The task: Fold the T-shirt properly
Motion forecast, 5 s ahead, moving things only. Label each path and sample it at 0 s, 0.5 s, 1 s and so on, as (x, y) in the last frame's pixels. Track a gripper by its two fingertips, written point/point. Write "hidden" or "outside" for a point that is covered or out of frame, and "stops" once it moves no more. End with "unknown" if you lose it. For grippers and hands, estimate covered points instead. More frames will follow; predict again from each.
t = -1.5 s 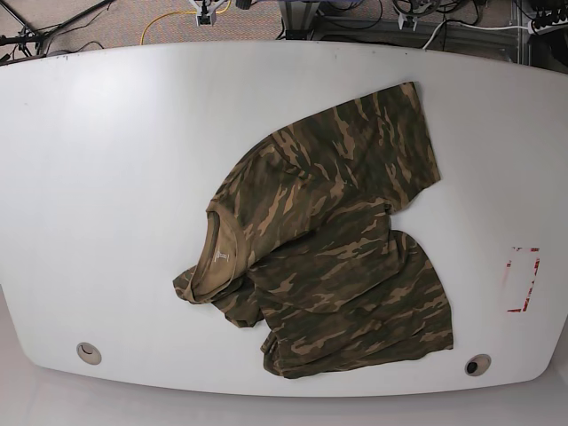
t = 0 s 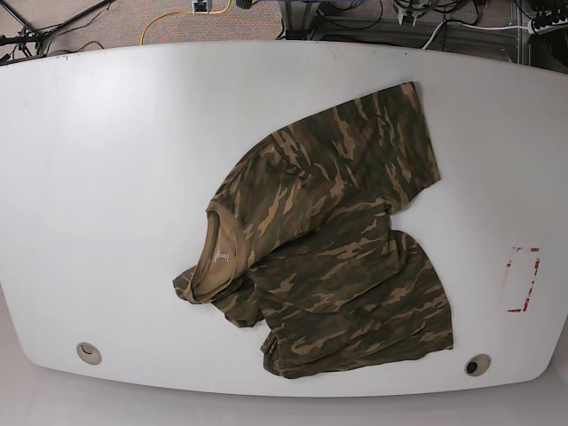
robot's left gripper: outside outside outside outside outside outside outside outside (451, 7)/(426, 1) (469, 14)/(443, 10) (473, 20)/(446, 15)
robot's right gripper: outside outside outside outside outside outside outside outside outside (179, 1)/(174, 1) (180, 2)/(174, 2)

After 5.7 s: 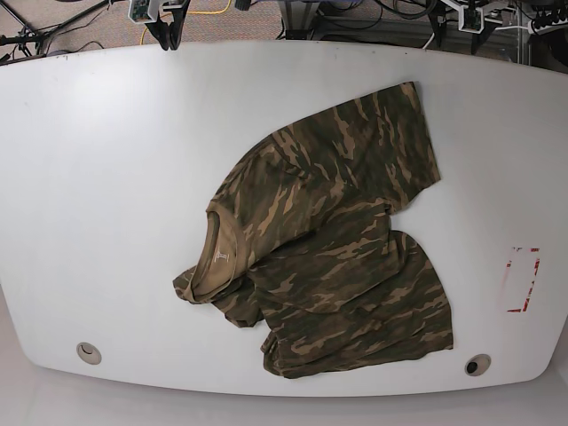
robot's left gripper: (473, 59)/(445, 55) (480, 88)/(451, 84) (484, 116)/(453, 113) (485, 134)/(447, 130) (490, 146)/(443, 141) (513, 168)/(466, 168) (507, 186)/(459, 186) (501, 182)/(455, 182) (484, 196)/(439, 192) (461, 206)/(420, 196) (451, 196)/(412, 186)
robot's right gripper: (171, 51)/(165, 51) (168, 88)/(163, 88) (175, 114)/(170, 114) (186, 136)/(162, 135) (193, 162)/(161, 162) (207, 209)/(172, 211) (216, 247)/(182, 250) (243, 227)/(209, 233) (252, 223)/(218, 229) (246, 232)/(213, 237) (233, 225)/(209, 227)

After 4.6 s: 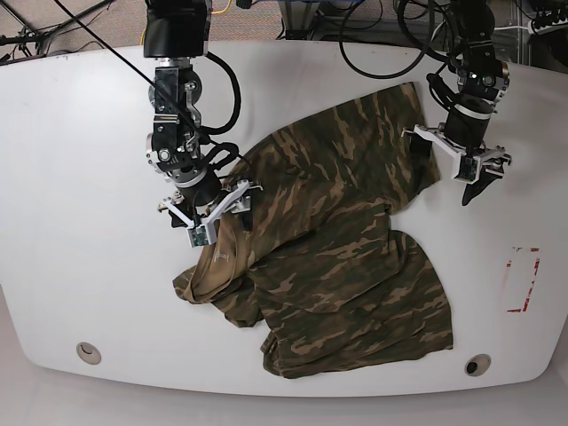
camouflage T-shirt: (330, 243) (330, 243) (329, 242) (325, 239) (321, 239) (317, 239) (313, 239) (308, 239) stops
robot's left gripper: (463, 207)/(422, 197) (448, 199)/(408, 188) (455, 203)/(414, 194) (457, 203)/(415, 194) (452, 199)/(412, 190) (451, 198)/(412, 190) (452, 195)/(413, 185) (445, 193)/(408, 183) (449, 197)/(414, 190) (435, 189)/(399, 179) (423, 190)/(387, 179)
robot's right gripper: (246, 231)/(213, 236) (224, 224)/(200, 224) (210, 209)/(204, 209) (202, 187)/(200, 187) (178, 196)/(175, 196) (181, 203)/(178, 203) (204, 189)/(202, 190) (186, 201)/(184, 201) stops

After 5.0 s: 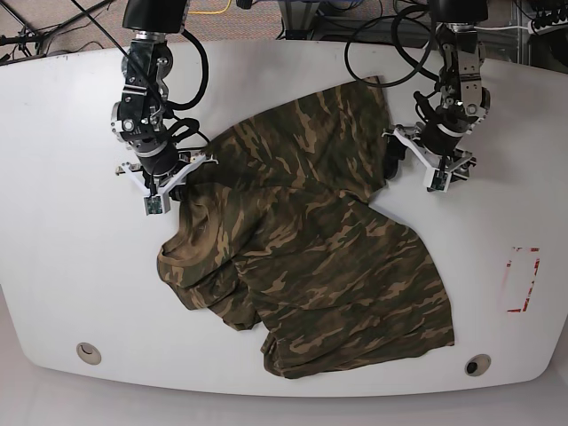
robot's left gripper: (423, 190)/(387, 179) (417, 189)/(381, 176) (407, 186)/(375, 173) (393, 186)/(382, 182) (375, 196)/(344, 185) (355, 198)/(329, 186) (423, 202)/(394, 189) (379, 206)/(364, 197) (380, 204)/(375, 202) (388, 204)/(370, 195) (376, 200)/(358, 189)

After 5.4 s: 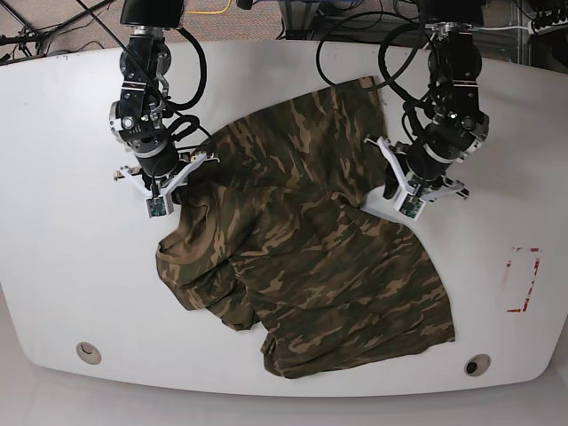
robot's left gripper: (394, 208)/(387, 204) (411, 204)/(391, 195) (433, 208)/(421, 205) (425, 217)/(396, 210) (386, 222)/(362, 213) (365, 219)/(341, 208) (385, 222)/(374, 218) (369, 216)/(368, 216) (371, 214)/(370, 214) (387, 218)/(366, 211) (396, 198)/(369, 190)

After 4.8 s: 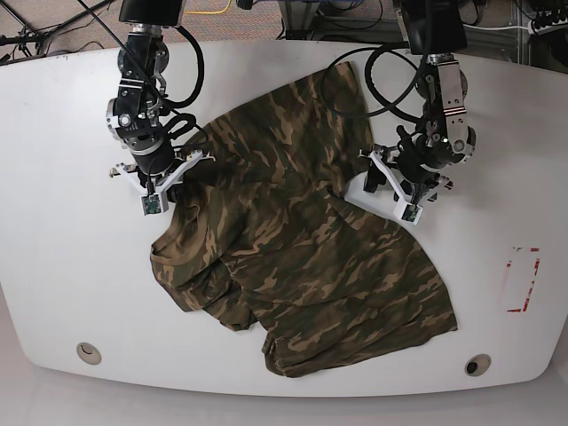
robot's left gripper: (394, 204)/(369, 196) (390, 195)/(364, 187) (384, 202)/(358, 195) (373, 202)/(350, 194) (356, 196)/(353, 195) (377, 194)/(376, 194) (405, 202)/(404, 201) (456, 212)/(455, 212) (472, 198)/(461, 194) (478, 183)/(466, 178) (486, 197)/(473, 192)
robot's right gripper: (178, 203)/(176, 203) (178, 203)/(176, 203) (178, 203)/(176, 203) (178, 202)/(176, 203) (177, 203)/(175, 203) (177, 203)/(175, 203) (177, 204)/(175, 204) (177, 209)/(175, 209) (175, 207)/(173, 207) (188, 181)/(185, 181) (188, 180)/(185, 180)

